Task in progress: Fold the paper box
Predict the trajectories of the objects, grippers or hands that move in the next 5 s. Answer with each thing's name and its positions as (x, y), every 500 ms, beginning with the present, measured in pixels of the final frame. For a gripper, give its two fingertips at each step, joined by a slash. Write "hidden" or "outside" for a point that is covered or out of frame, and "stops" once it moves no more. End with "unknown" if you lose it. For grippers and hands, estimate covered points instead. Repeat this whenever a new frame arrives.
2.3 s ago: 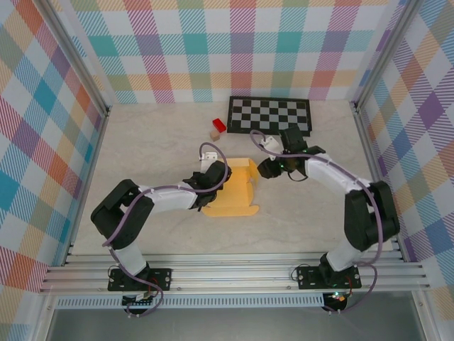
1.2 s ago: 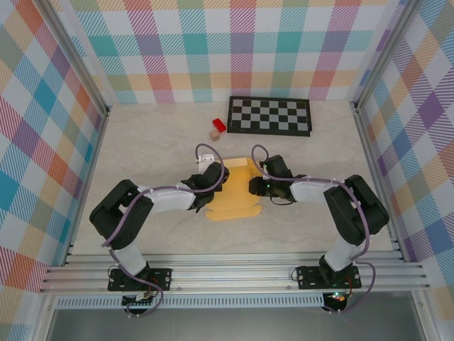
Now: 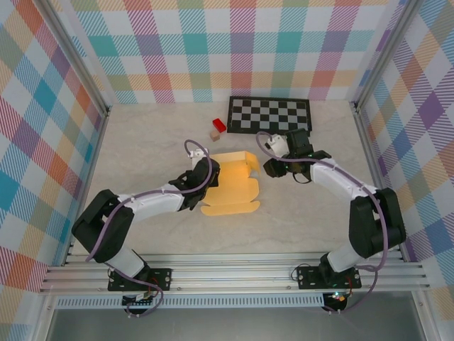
yellow paper box: (230, 183) (229, 181) (228, 180) (227, 179) (224, 176) (223, 175) (225, 173) (227, 170) (226, 175) (226, 179) (225, 180)
robot's left gripper: (205, 168)/(206, 168) (206, 167)/(207, 167) (205, 167)/(206, 166) (202, 166)/(203, 166) (196, 164)/(198, 164) (195, 165)/(196, 164) (199, 162)/(200, 161) (202, 158)/(203, 158) (202, 162)/(203, 162) stops
robot's right gripper: (266, 167)/(274, 162) (253, 169)/(258, 163) (250, 169)/(257, 164) (247, 182)/(257, 179) (250, 181)/(251, 181) (250, 179)/(251, 179) (254, 171)/(260, 172) (258, 161)/(265, 155) (264, 152)/(270, 142) (250, 162)/(253, 151) (243, 162)/(246, 151)

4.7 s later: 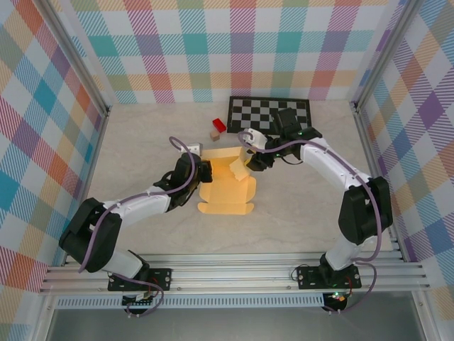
yellow paper box: (226, 180) (224, 181) (225, 181) (229, 184) (232, 185) (233, 185) stops
robot's left gripper: (207, 163)/(208, 163) (204, 165)/(205, 165) (202, 167)/(203, 167) (206, 171)/(207, 171) (216, 170)/(217, 170) stops
robot's right gripper: (245, 164)/(247, 153) (242, 165)/(246, 155) (239, 167)/(245, 157) (244, 178)/(249, 169) (245, 166)/(252, 158) (245, 165)/(246, 165) (244, 169)/(253, 165) (250, 178)/(258, 170) (272, 165)/(282, 157) (268, 169)/(275, 162) (255, 176)/(260, 169)

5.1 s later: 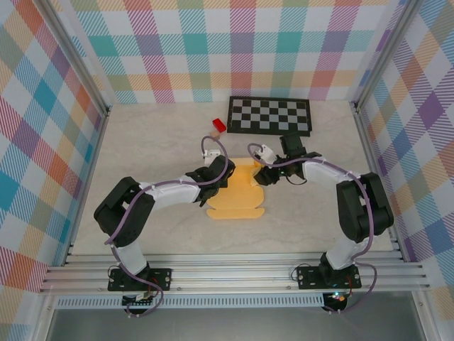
robot's right gripper: (254, 177)/(258, 170) (252, 172)/(257, 167) (252, 164)/(253, 163) (253, 166)/(254, 166) (256, 164)/(257, 164) (256, 167)/(260, 167) (257, 169)/(263, 169) (260, 171)/(261, 171) (261, 171)/(264, 172) (260, 173)/(272, 173) (263, 170)/(277, 169)

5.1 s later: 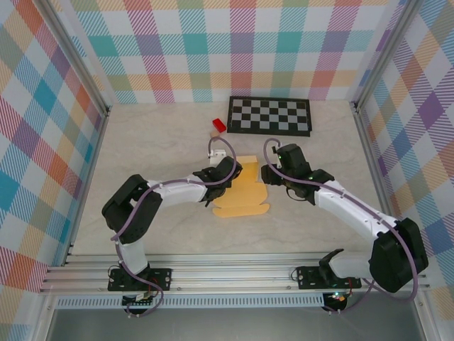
yellow paper box: (239, 186) (238, 191) (239, 193) (242, 195) (245, 198) (248, 200) (248, 199) stops
robot's left gripper: (216, 171)/(217, 171) (218, 173)/(219, 173) (219, 173)/(221, 174) (221, 178)/(229, 181) (221, 180)/(227, 180) (220, 181)/(227, 179) (227, 182)/(229, 181) (227, 178)/(228, 178) (227, 175)/(228, 175) (221, 174)/(226, 174) (203, 184)/(210, 184)
robot's right gripper: (265, 171)/(279, 169) (254, 164)/(267, 162) (254, 170)/(261, 170) (258, 170)/(265, 170) (260, 171)/(267, 171) (261, 172)/(268, 172) (262, 174)/(268, 173) (263, 174)/(269, 174) (265, 173)/(274, 174) (271, 172)/(281, 172) (275, 208)/(283, 209)

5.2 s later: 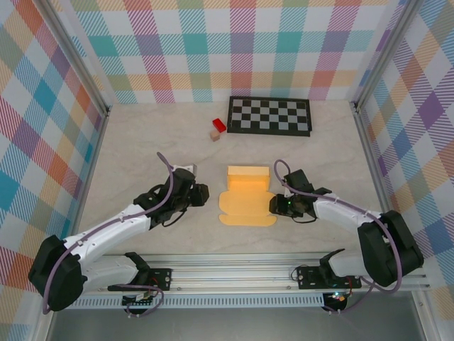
yellow paper box: (248, 196) (247, 195) (249, 175) (270, 158) (312, 179) (300, 178) (280, 175) (279, 175) (279, 175) (280, 175) (272, 173)
robot's left gripper: (199, 190)/(205, 190) (198, 188)/(204, 187) (194, 170)/(201, 170) (178, 160)/(186, 159) (175, 163)/(183, 162) (175, 172)/(182, 171) (169, 177)/(176, 177) (203, 169)/(213, 170) (249, 154)/(258, 162) (261, 163)/(265, 169) (258, 164)/(258, 165)
robot's right gripper: (272, 208)/(280, 209) (271, 208)/(275, 209) (270, 182)/(270, 182) (283, 139)/(283, 139) (316, 167)/(315, 166) (279, 166)/(279, 165) (258, 164)/(252, 153) (300, 153)/(318, 139) (306, 154)/(325, 151) (301, 155)/(320, 153) (296, 154)/(315, 149)

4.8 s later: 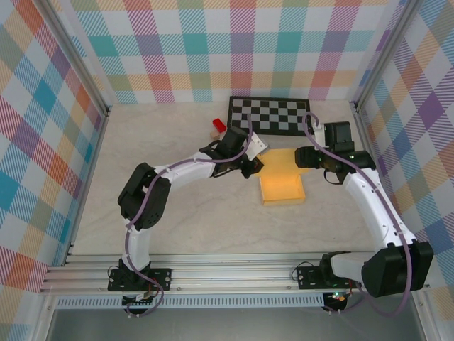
yellow paper box: (281, 175) (260, 169) (254, 175) (253, 177) (253, 178) (253, 176) (254, 175) (257, 168) (261, 170) (263, 181) (263, 188)
robot's left gripper: (263, 165)/(263, 166) (240, 160)/(241, 161) (235, 164)/(235, 164) (233, 166)/(234, 166) (234, 166)/(234, 167) (224, 161)/(227, 167) (227, 157)/(231, 163) (234, 164)/(234, 164) (241, 162)/(242, 162) (246, 175)/(246, 175) (245, 185)/(245, 185)
robot's right gripper: (300, 155)/(319, 153) (287, 164)/(300, 154) (280, 172)/(286, 162) (282, 172)/(287, 165) (276, 174)/(278, 171) (279, 170)/(279, 170) (280, 171)/(280, 171) (280, 168)/(280, 168) (282, 160)/(282, 160) (285, 173)/(285, 173) (284, 181)/(285, 181)

